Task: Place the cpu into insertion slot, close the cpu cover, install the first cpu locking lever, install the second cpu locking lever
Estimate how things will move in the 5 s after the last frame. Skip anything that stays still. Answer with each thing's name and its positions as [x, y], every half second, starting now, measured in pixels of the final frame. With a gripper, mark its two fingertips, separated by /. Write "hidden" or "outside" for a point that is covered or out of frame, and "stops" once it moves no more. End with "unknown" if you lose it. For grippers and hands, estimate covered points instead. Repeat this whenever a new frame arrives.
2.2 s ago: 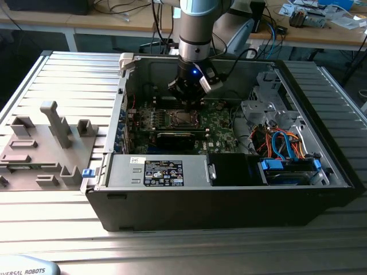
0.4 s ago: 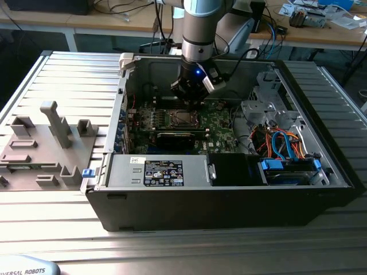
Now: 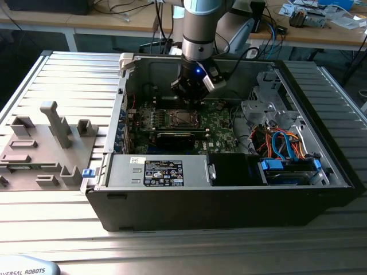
gripper: [191, 109]/[190, 109] [191, 107]/[191, 107] [191, 109]/[191, 109] [192, 113]/[192, 113] [192, 116]/[192, 116] [193, 116]/[192, 116] [193, 111]/[193, 111] [194, 107]/[194, 107] stops

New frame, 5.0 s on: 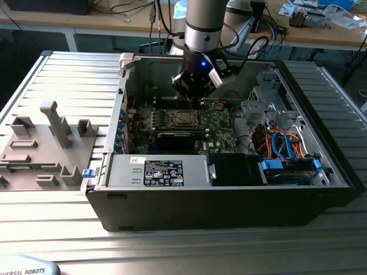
metal CPU locking lever: [196, 120] [196, 120] [195, 120] [194, 120] [192, 121] [190, 122] [187, 123] [185, 124] stops
gripper: [194, 107]/[194, 107] [194, 111]/[194, 111] [195, 113]/[195, 113] [194, 114]/[194, 114] [190, 117]/[190, 117] [188, 120]/[188, 120] [182, 120]/[182, 120] [180, 122]/[179, 122] [178, 123]/[177, 123] [176, 123]/[176, 123] [174, 124]/[174, 124]

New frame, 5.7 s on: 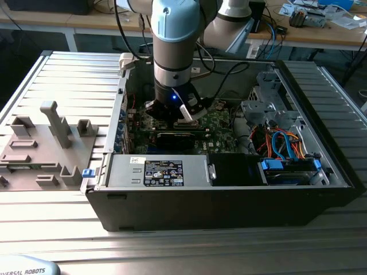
gripper: [172, 126]/[172, 126] [171, 127]/[170, 127] [170, 127]/[170, 127] [170, 127]/[170, 127] [170, 126]/[169, 126] [169, 126]/[169, 126] [169, 126]/[169, 126] [169, 126]/[169, 126] [172, 125]/[172, 125] [178, 123]/[178, 123] [186, 121]/[186, 121]

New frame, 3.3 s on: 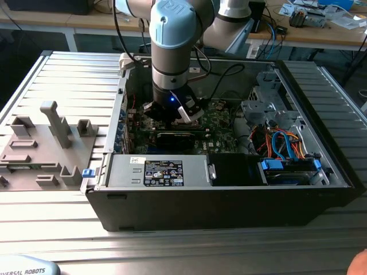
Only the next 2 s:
gripper: [169, 126]/[169, 126] [170, 126]/[169, 126] [176, 123]/[176, 123] [184, 122]/[184, 122] [187, 118]/[187, 118]

